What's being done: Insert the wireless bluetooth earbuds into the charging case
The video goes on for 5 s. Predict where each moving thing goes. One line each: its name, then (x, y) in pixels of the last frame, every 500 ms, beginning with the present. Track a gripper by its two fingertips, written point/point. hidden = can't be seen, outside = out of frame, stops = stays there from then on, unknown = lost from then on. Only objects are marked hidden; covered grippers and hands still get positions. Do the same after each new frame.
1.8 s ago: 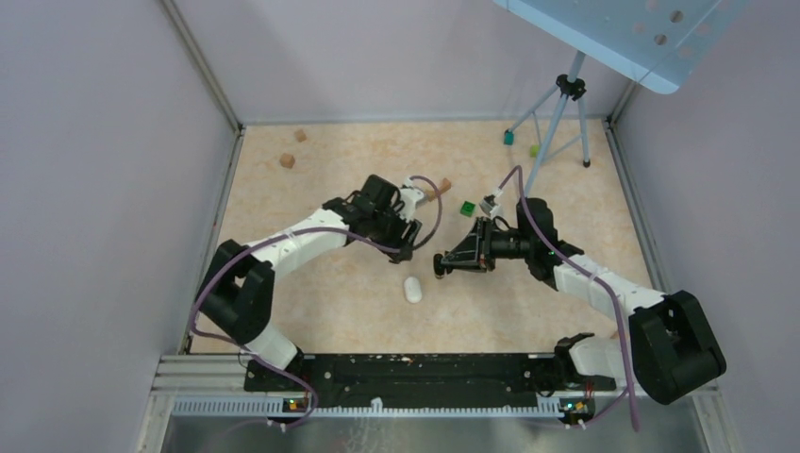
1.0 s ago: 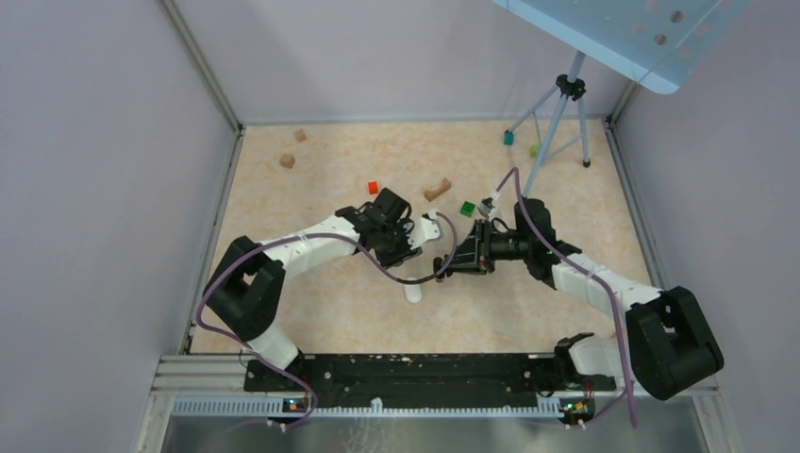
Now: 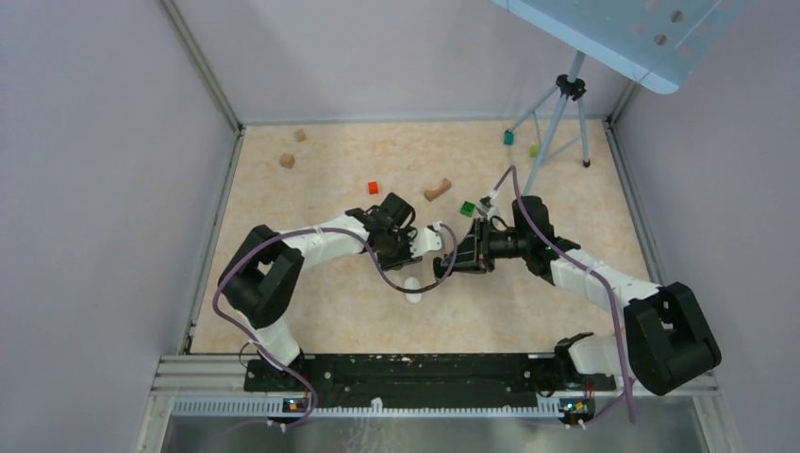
black charging case: (439, 268) (439, 268) (439, 268) (439, 268) (439, 268) (439, 268) (438, 265) (438, 265) (438, 265) (435, 261) (428, 256)
robot's left gripper: (398, 259)/(399, 269) (401, 259)/(402, 264) (396, 241)/(399, 247) (391, 220)/(400, 232) (388, 230)/(395, 240) (387, 233)/(392, 239) (387, 233)/(391, 238) (390, 234)/(393, 238) (392, 233)/(394, 236) (400, 209)/(402, 212) (408, 193)/(411, 196)
robot's right gripper: (441, 264)/(443, 267) (441, 264)/(443, 266) (441, 264)/(443, 266) (441, 263)/(443, 265) (441, 262)/(443, 265) (441, 262)/(443, 265) (440, 260)/(442, 263) (440, 261)/(442, 263) (440, 260)/(442, 263) (440, 257)/(442, 259) (432, 251)/(434, 254)

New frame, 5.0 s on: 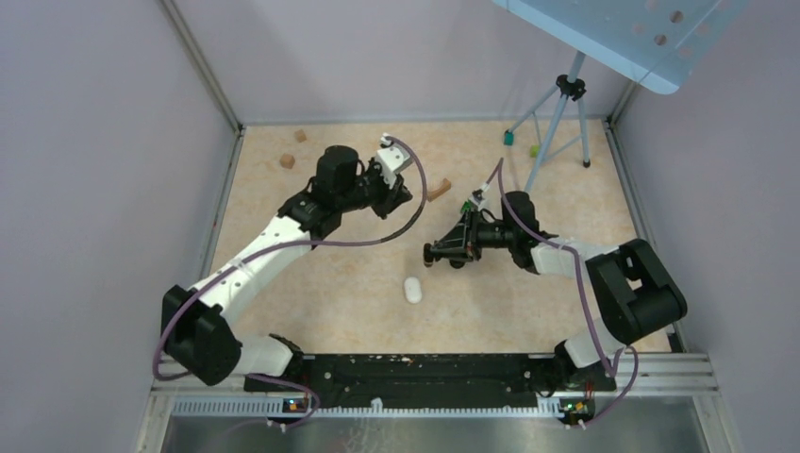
black charging case: (428, 255) (423, 233) (422, 222) (423, 221) (424, 220) (424, 220) (424, 220) (424, 220) (423, 221) (423, 226) (424, 230)
robot's left gripper: (409, 192)/(411, 195) (420, 187)/(422, 190) (426, 200)/(428, 204) (431, 213)/(432, 217) (432, 219)/(433, 223) stops
robot's right gripper: (432, 249)/(433, 252) (427, 226)/(428, 229) (428, 214)/(427, 217) (428, 216)/(428, 220) (428, 216)/(427, 220) (428, 215)/(427, 218) (428, 215)/(427, 218) (427, 215)/(427, 219) (427, 216)/(426, 220) (428, 215)/(427, 219) (430, 226)/(429, 230)

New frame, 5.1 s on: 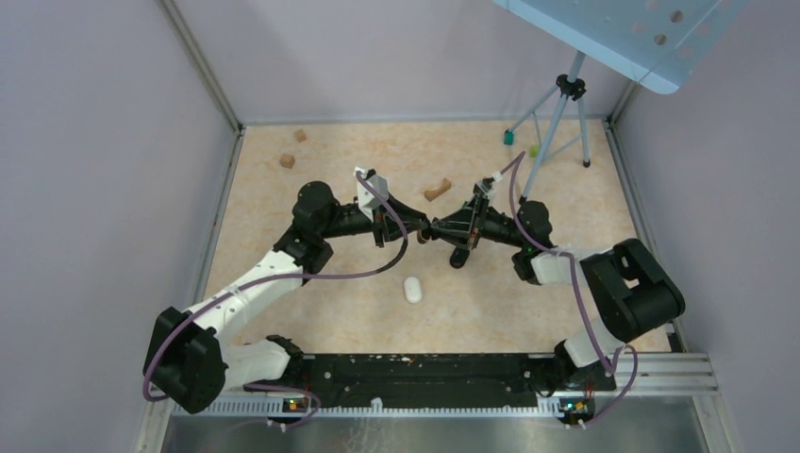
robot's left gripper: (427, 218)/(427, 222) (429, 220)/(429, 224) (431, 229)/(431, 233) (432, 231)/(432, 235) (431, 227)/(431, 231) (428, 225)/(429, 230) (426, 228)/(427, 232) (426, 231)/(427, 235) (427, 237)/(427, 241) (425, 242)/(425, 246) (426, 226)/(427, 230)

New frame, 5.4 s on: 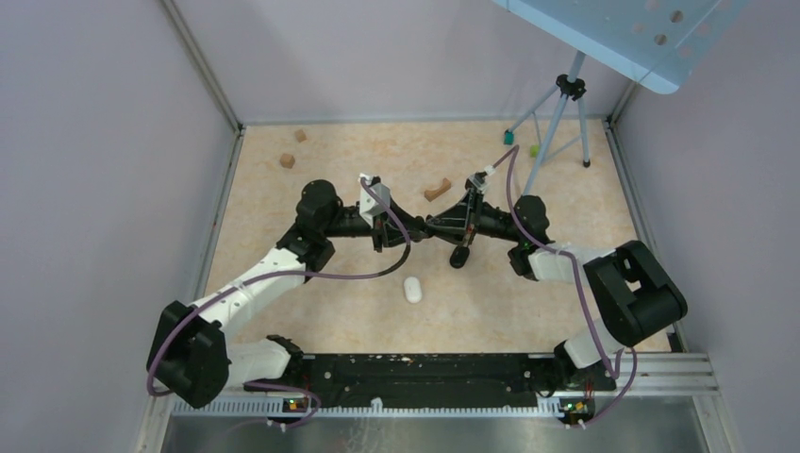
robot's left gripper: (428, 228)/(428, 233) (428, 227)/(428, 231) (425, 224)/(425, 228) (425, 228)/(425, 233) (424, 229)/(425, 233) (422, 226)/(424, 239) (421, 224)/(423, 234) stops

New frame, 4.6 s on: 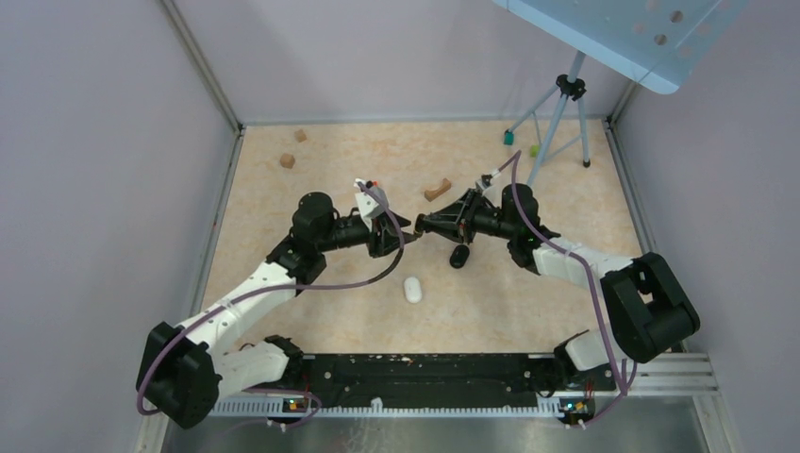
black charging case: (420, 225) (421, 226) (421, 226) (421, 225) (420, 225) (420, 224) (421, 226) (439, 232) (468, 239) (475, 235) (472, 224)
robot's left gripper: (412, 224)/(416, 236) (417, 223)/(422, 235) (418, 224)/(423, 233) (416, 221)/(421, 229) (415, 217)/(421, 225) (412, 212)/(418, 219) (411, 209)/(417, 215) (402, 220)/(413, 226) (419, 219)/(428, 222) (434, 220)/(444, 222) (456, 235)/(460, 231)
robot's right gripper: (424, 221)/(425, 225) (424, 221)/(425, 226) (424, 221)/(425, 225) (424, 221)/(425, 225) (424, 219)/(425, 223) (424, 219)/(425, 223) (424, 218)/(425, 222) (461, 224)/(463, 228) (468, 235)/(470, 237) (477, 234)/(479, 236) (477, 221)/(477, 223)

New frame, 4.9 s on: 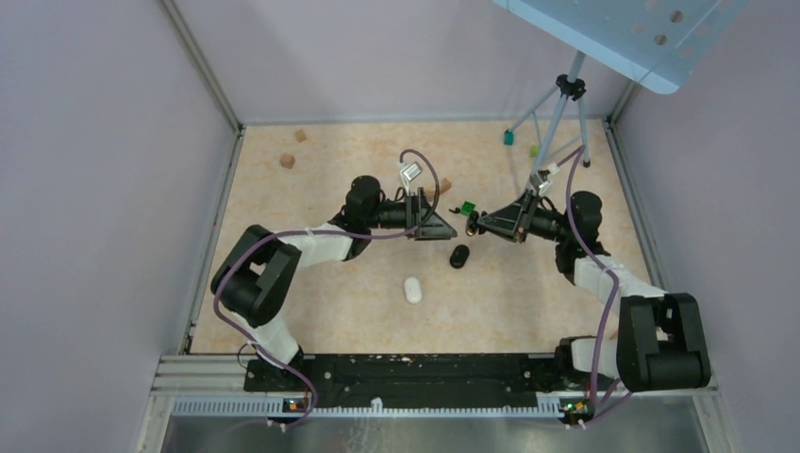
robot's left gripper: (451, 235)/(456, 232) (464, 236)/(466, 232) (469, 232)/(471, 228) (470, 230)/(472, 228) (471, 229)/(472, 227) (470, 228)/(471, 225) (470, 231)/(471, 229) stops

